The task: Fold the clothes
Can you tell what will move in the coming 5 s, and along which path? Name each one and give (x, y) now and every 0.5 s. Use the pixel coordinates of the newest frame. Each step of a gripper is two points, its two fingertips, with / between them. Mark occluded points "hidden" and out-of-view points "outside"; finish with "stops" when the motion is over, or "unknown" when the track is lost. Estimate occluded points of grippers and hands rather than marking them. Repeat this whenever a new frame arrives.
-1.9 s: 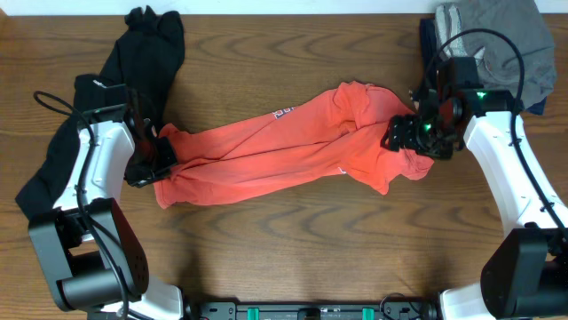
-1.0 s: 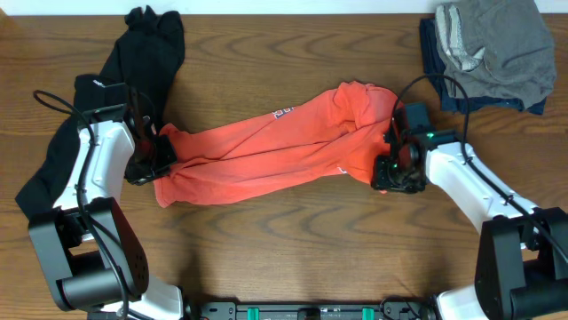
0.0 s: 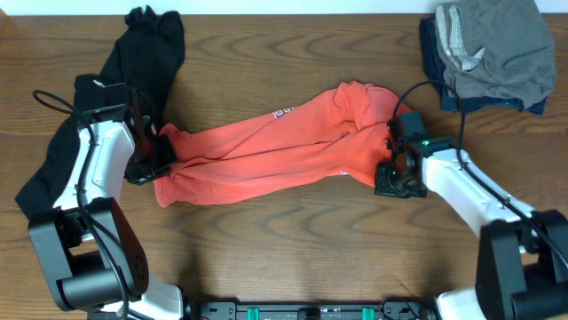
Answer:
red printed t-shirt: (304, 148) (309, 155) (306, 150) (308, 144) (309, 143) (309, 143) (309, 143) (304, 143) (288, 144) (275, 145) (288, 142)
robot's left gripper: (167, 172)/(167, 171) (167, 173)/(168, 172) (167, 173)/(168, 172) (167, 173)/(168, 172) (166, 172)/(167, 172) (157, 170)/(180, 161) (159, 164)/(191, 156) (174, 167)/(187, 164) (172, 164)/(172, 164) (151, 144)/(152, 144) (207, 126)/(208, 126)
robot's right gripper: (387, 190)/(387, 190) (414, 203)/(414, 203) (391, 130)/(391, 130) (377, 82)/(377, 82) (373, 89)/(373, 89) (355, 110)/(394, 103) (358, 104)/(400, 96) (358, 105)/(398, 97) (370, 104)/(370, 104) (345, 133)/(345, 133) (342, 132)/(342, 132)

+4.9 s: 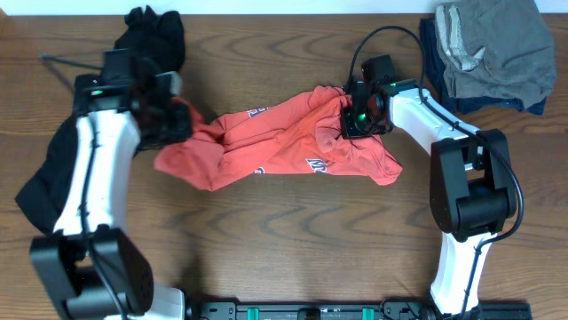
red printed t-shirt: (282, 143) (305, 140) (309, 140) (310, 140) (311, 140) (313, 140) (311, 140) (311, 139) (308, 137) stops
robot's left gripper: (191, 130)/(192, 129) (261, 121)/(262, 121) (248, 126)/(284, 125) (206, 123)/(231, 119) (248, 142)/(252, 142) (285, 153)/(289, 154) (254, 142)/(258, 142) (237, 132)/(242, 132) stops
robot's right gripper: (342, 132)/(342, 132) (342, 132)/(342, 132) (339, 132)/(342, 132) (352, 90)/(364, 89) (368, 91)/(384, 90) (371, 103)/(389, 102) (366, 156)/(392, 157) (371, 177)/(396, 179) (380, 148)/(380, 148) (370, 127)/(386, 130) (362, 127)/(386, 130)

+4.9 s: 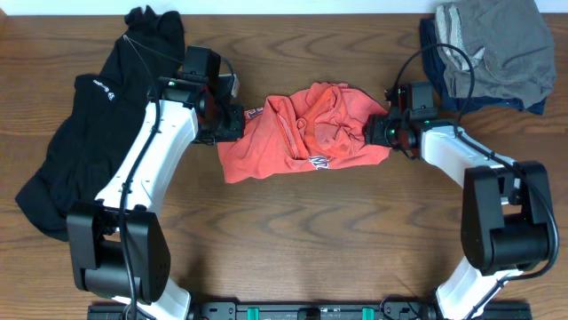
red printed t-shirt: (307, 135) (301, 135) (345, 133) (348, 128) (337, 137) (328, 147) (328, 147) (326, 147) (326, 151) (314, 151) (303, 150)
robot's left gripper: (234, 132)/(239, 131) (231, 131)/(236, 131) (213, 131)/(218, 131) (187, 133)/(192, 132) (187, 133)/(192, 132) (187, 132)/(192, 131) (186, 126)/(191, 125) (173, 122)/(178, 121) (158, 124)/(163, 123) stops
robot's right gripper: (364, 128)/(386, 132) (352, 133)/(357, 133) (407, 131)/(407, 131) (384, 99)/(385, 99) (301, 155)/(326, 142) (310, 130)/(330, 120) (332, 170)/(340, 168) (294, 173)/(297, 172) (298, 136)/(318, 126) (311, 130)/(329, 124) (306, 127)/(306, 127)

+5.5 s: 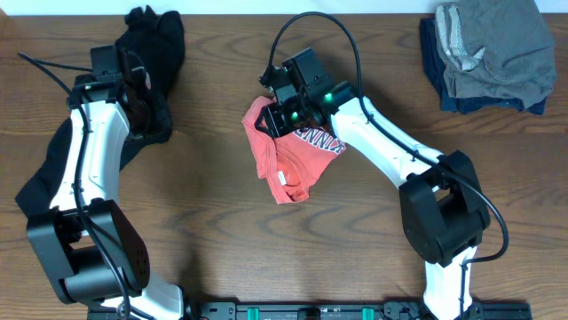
red printed t-shirt: (291, 149) (291, 149) (286, 151) (277, 154) (277, 155) (286, 145) (309, 126) (329, 117) (332, 114) (334, 110) (367, 78)
robot's left gripper: (158, 124)/(163, 123) (158, 124)/(163, 123) (157, 124)/(163, 123) (146, 126)/(152, 124) stops
robot's right gripper: (257, 125)/(268, 121) (255, 134)/(266, 130) (251, 140)/(251, 140) (230, 174)/(255, 155) (272, 137)/(295, 120) (280, 146)/(305, 125) (326, 116)/(357, 102) (307, 121)/(337, 102) (298, 144)/(327, 125) (320, 123)/(325, 120) (349, 90)/(351, 89)

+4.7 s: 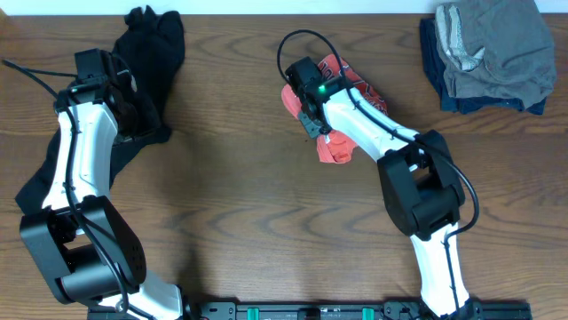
red printed t-shirt: (335, 108) (388, 58) (489, 37) (523, 36) (507, 41) (501, 42) stops
robot's left gripper: (146, 127)/(152, 125) (146, 126)/(151, 124) (146, 125)/(151, 123) (145, 122)/(150, 120) (144, 119)/(149, 117) (144, 119)/(149, 117) (127, 125)/(166, 110) stops
robot's right gripper: (326, 120)/(327, 119) (380, 46)/(382, 45) (514, 10)/(516, 9) (553, 1)/(555, 1) (478, 47)/(494, 44) (412, 38)/(446, 28) (432, 2)/outside (420, 25)/(481, 12) (420, 50)/(479, 37) (426, 54)/(489, 38) (434, 148)/(492, 145)

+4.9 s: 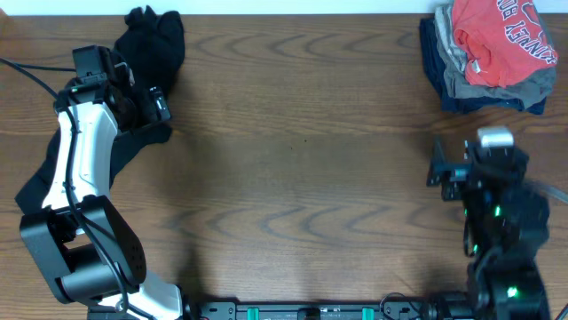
robot's left gripper: (127, 125)/(166, 110) (127, 125)/(166, 110) (127, 125)/(166, 110) (127, 125)/(166, 110) (127, 125)/(166, 110) (127, 125)/(166, 110) (119, 109)/(160, 95) (121, 111)/(169, 106) (144, 153)/(192, 154) (143, 165)/(193, 165) (141, 167)/(191, 168)
robot's right gripper: (434, 139)/(493, 135) (424, 168)/(477, 166) (421, 176)/(472, 176) stops

